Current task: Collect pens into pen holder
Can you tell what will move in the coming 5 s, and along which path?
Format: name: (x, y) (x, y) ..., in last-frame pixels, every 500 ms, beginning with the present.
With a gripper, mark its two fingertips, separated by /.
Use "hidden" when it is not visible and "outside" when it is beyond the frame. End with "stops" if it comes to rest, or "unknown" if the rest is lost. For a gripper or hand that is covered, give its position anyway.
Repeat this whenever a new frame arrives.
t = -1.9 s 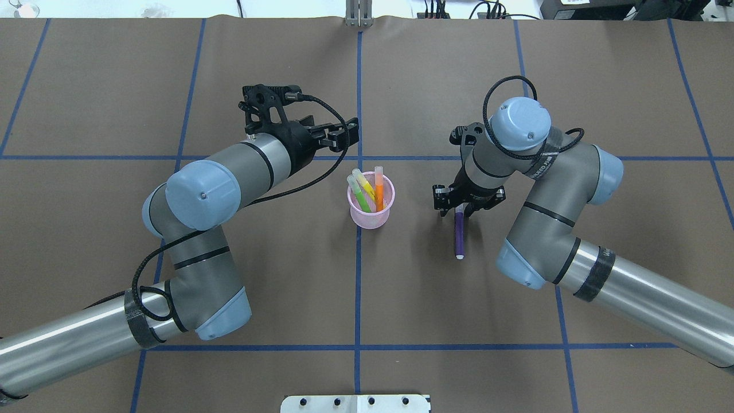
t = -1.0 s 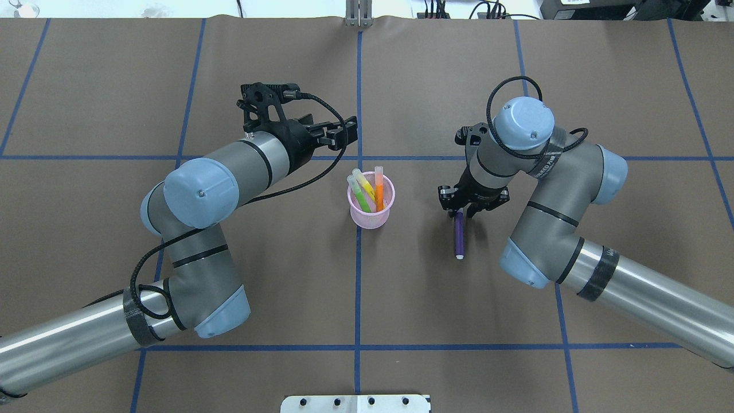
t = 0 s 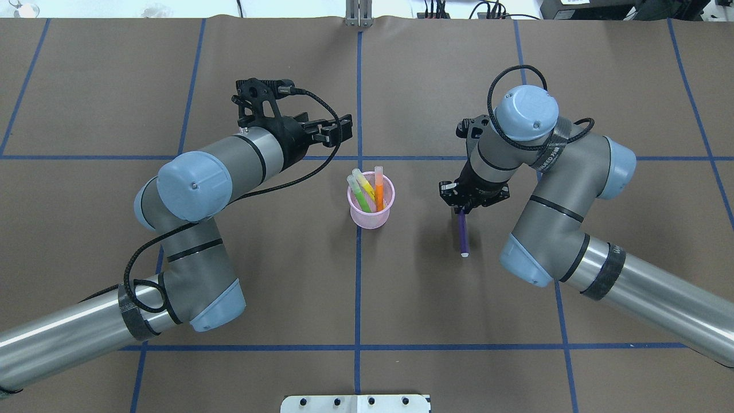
purple highlighter pen: (462, 226) (461, 207) (457, 175) (433, 135) (411, 134) (390, 148) (369, 162) (370, 178) (371, 191) stops
robot's left gripper: (309, 117)/(349, 120) (261, 106)/(299, 108) (171, 97)/(206, 99) (116, 97)/(152, 98) (109, 101)/(146, 102) (105, 106)/(141, 106) (103, 107)/(140, 107) (102, 109)/(138, 109) (101, 110)/(138, 110) (86, 98)/(123, 97) (13, 69)/(58, 78)
robot's right gripper: (457, 210)/(464, 210) (457, 193)/(464, 193) (453, 156)/(460, 157) (435, 110)/(443, 110) (394, 114)/(402, 114) (374, 127)/(382, 126) (364, 145)/(372, 143) (362, 163)/(369, 161) (352, 164)/(371, 159) (350, 161)/(397, 147) (445, 128)/(494, 116)

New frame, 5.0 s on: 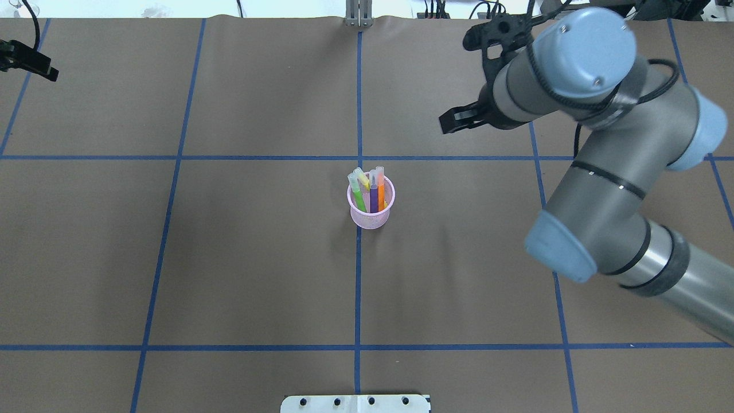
robot's left gripper: (9, 68)/(53, 77) outside outside outside outside outside outside outside outside stops
robot's right gripper: (452, 128)/(500, 115) (583, 124)/(632, 106) (650, 122)/(705, 108) (680, 112)/outside outside outside outside outside stops

